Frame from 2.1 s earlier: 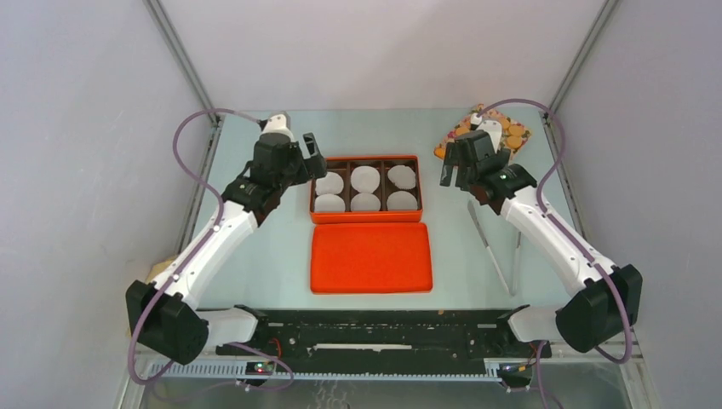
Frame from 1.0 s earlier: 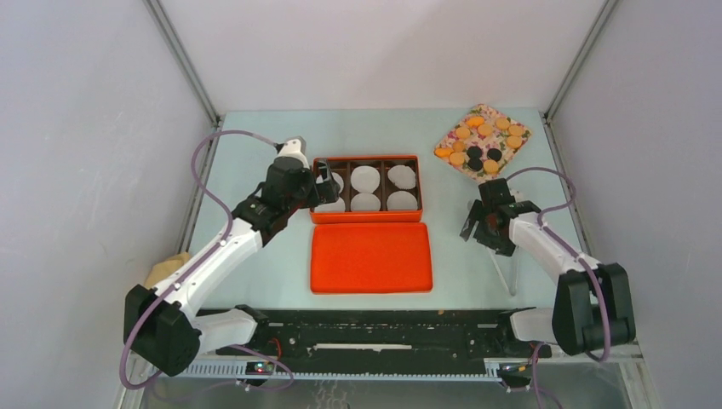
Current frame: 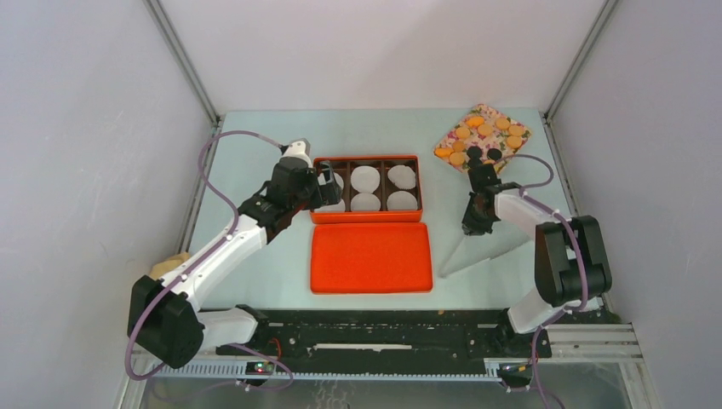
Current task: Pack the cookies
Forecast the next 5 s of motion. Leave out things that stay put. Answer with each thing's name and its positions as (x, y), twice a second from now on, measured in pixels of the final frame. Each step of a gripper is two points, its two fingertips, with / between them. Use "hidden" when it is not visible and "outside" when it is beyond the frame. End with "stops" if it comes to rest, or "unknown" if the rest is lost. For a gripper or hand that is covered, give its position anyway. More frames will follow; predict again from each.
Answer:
metal tongs: (485, 241) (459, 216) (461, 192) (464, 191) (464, 192) (463, 191) (462, 189) (463, 194) (466, 200) (468, 185) (471, 192)
robot's right gripper: (467, 233)/(468, 233) (445, 209)/(445, 209) (447, 186)/(448, 186) (443, 189)/(469, 188) (445, 213)/(474, 218) (441, 213)/(467, 225) (447, 200)/(473, 211) (454, 198)/(474, 204) (462, 208)/(479, 211) (462, 195)/(478, 198) (461, 204)/(477, 206)

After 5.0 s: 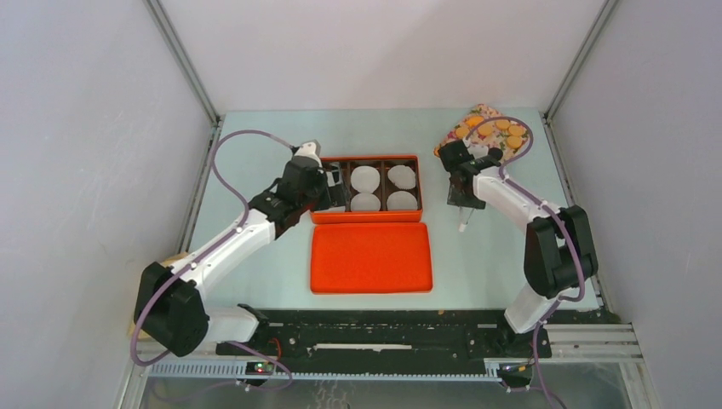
metal tongs: (472, 192) (469, 186) (447, 206) (457, 221) (455, 229) (456, 233) (454, 226) (442, 206) (426, 192) (415, 183) (414, 185)
robot's left gripper: (321, 197)/(349, 192) (333, 188)/(361, 184) (337, 171)/(365, 167) (345, 173)/(373, 168) (350, 181)/(377, 176) (353, 183)/(379, 178) (353, 184)/(379, 180) (342, 128)/(370, 120) (372, 139)/(393, 130) (384, 161)/(403, 153) (388, 177)/(407, 169)
robot's right gripper: (461, 204)/(477, 206) (458, 192)/(475, 193) (438, 218)/(455, 216) (446, 234)/(467, 235) (441, 245)/(465, 251) (442, 243)/(462, 252) (450, 243)/(458, 246) (443, 215)/(453, 215) (420, 211)/(429, 209) (411, 201)/(419, 198) (413, 188)/(421, 186)

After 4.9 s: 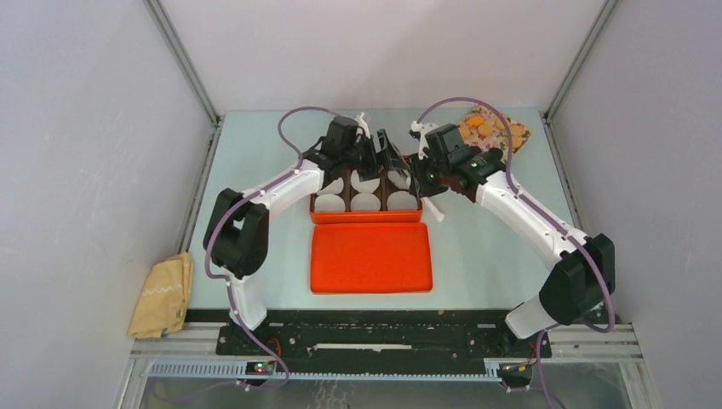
metal tongs: (414, 185) (417, 186) (439, 170) (471, 163) (483, 165) (481, 163) (478, 162) (481, 160) (479, 161) (481, 147) (435, 151)
dark round cookie: (474, 151) (474, 151) (474, 151) hidden hidden hidden hidden hidden hidden hidden (426, 134)
robot's left gripper: (388, 174)/(407, 166) (387, 180)/(406, 172) (346, 164)/(372, 157) (329, 189)/(357, 184) (330, 190)/(357, 185) (331, 191)/(359, 186) (334, 193)/(361, 189) (335, 193)/(362, 188) (336, 193)/(362, 189) (307, 179)/(331, 166) (292, 172)/(315, 157)
robot's right gripper: (412, 191)/(420, 188) (419, 192)/(427, 190) (442, 176)/(451, 174) (469, 173)/(478, 173) (471, 178)/(484, 179) (469, 175)/(481, 177) (469, 170)/(480, 172) (472, 168)/(484, 171) (469, 167)/(480, 170) (471, 155)/(483, 159) (431, 153)/(443, 154)

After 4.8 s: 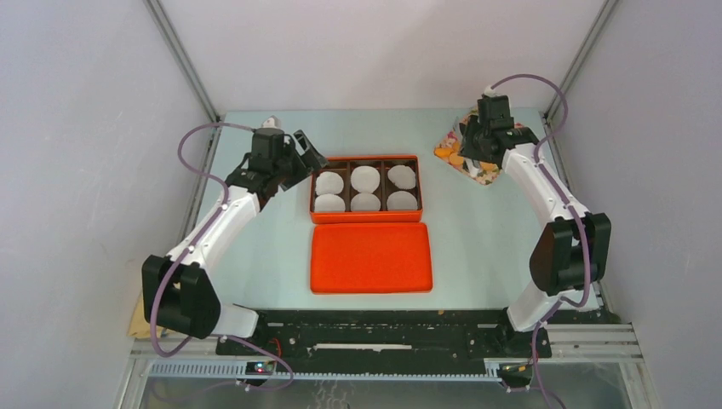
metal tongs: (468, 145) (382, 160) (356, 183) (344, 192) (350, 189) (373, 183) (441, 175) (483, 171) (489, 168) (480, 158) (410, 160)
dark round cookie: (465, 129) (365, 141) (336, 168) (327, 182) stops
orange round cookie: (487, 163) (487, 163) (487, 163) (487, 163) (487, 163) (487, 163) hidden hidden hidden hidden (372, 142)
robot's left gripper: (303, 175)/(325, 160) (267, 175)/(288, 155) (267, 183)/(288, 163) (270, 185)/(292, 165) (273, 184)/(294, 165) (274, 184)/(296, 165) (280, 184)/(302, 165) (285, 184)/(306, 166) (289, 185)/(310, 168) (290, 186)/(311, 169) (278, 182)/(299, 164)
robot's right gripper: (460, 152)/(472, 155) (382, 166)/(394, 164) (352, 192)/(363, 188) (346, 201)/(356, 196) (346, 197)/(359, 191) (371, 178)/(384, 173) (453, 175)/(467, 175) (478, 181)/(491, 185) (480, 174)/(492, 179) (470, 170)/(482, 174) (405, 161)/(417, 161)

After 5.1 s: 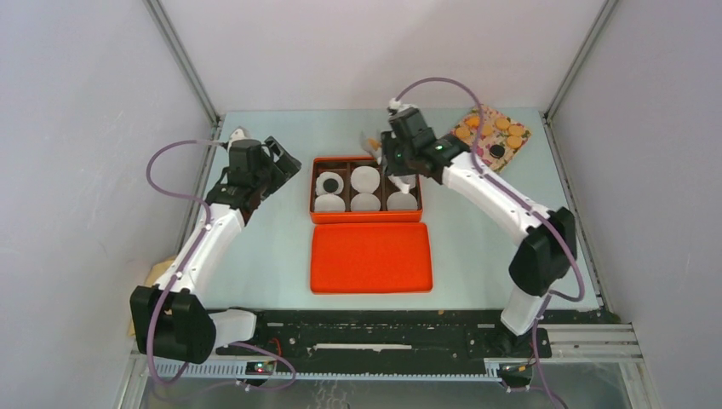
metal tongs: (385, 162) (376, 184) (380, 178) (424, 149) (489, 161) (490, 161) (491, 161) (491, 154) (428, 164) (416, 185) (413, 189)
orange round cookie: (372, 142) (366, 170) (361, 180) stops
dark round cookie: (496, 150) (496, 150) (496, 150) hidden hidden hidden hidden hidden (412, 142) (405, 166) (402, 173)
robot's right gripper: (384, 169)/(396, 168) (375, 189)/(386, 187) (373, 189)/(389, 186) (423, 149)/(441, 149) (478, 172)/(494, 176) (482, 177)/(497, 182) (481, 170)/(494, 175) (477, 164)/(488, 168) (423, 169)/(435, 170) (414, 193)/(426, 192) (412, 197)/(424, 196)

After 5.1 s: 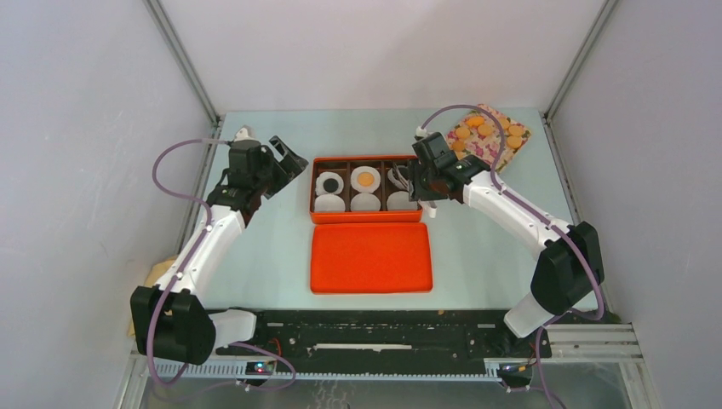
metal tongs: (413, 190) (424, 184) (482, 177) (480, 180) (479, 182) (476, 187) (479, 177) (478, 178) (476, 178) (457, 185) (431, 194)
robot's right gripper: (411, 197)/(426, 196) (421, 190)/(438, 189) (469, 186)/(487, 189) (465, 198)/(481, 201) (465, 189)/(480, 192) (464, 196)/(478, 199) (465, 186)/(480, 189) (464, 183)/(479, 187) (464, 186)/(477, 190) (464, 180)/(475, 183) (425, 183)/(437, 184)

